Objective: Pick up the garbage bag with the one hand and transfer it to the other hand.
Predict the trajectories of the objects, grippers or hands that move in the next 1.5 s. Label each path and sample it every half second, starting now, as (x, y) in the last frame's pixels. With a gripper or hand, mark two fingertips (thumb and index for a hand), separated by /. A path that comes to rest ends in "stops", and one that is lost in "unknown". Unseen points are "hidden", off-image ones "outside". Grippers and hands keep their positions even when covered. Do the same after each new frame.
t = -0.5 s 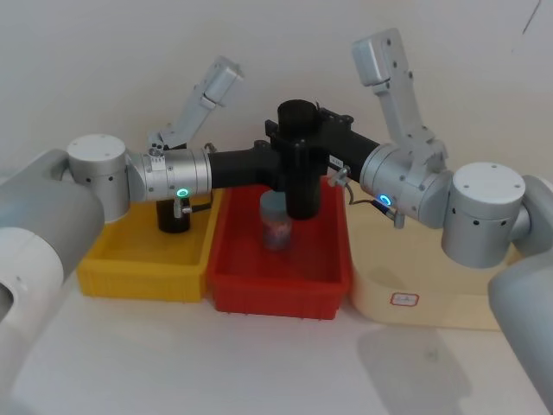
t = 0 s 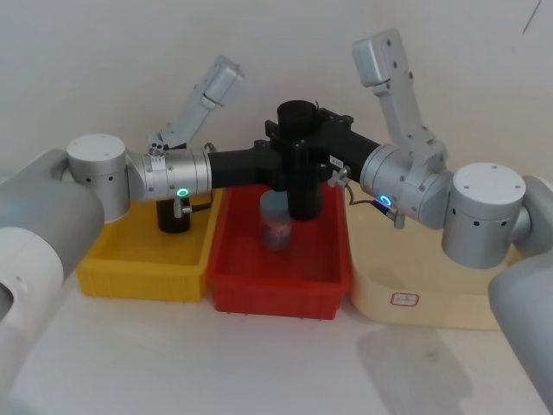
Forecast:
black garbage bag roll: (301, 160) (326, 150) (375, 135) (422, 206)
right robot hand: (304, 112)/(269, 124) (332, 104)/(295, 116) (382, 89)/(343, 100) (423, 70)/(369, 93)
robot's right gripper: (269, 126)/(297, 111) (293, 117)/(322, 102) (346, 100)/(378, 84) (374, 94)/(423, 70)

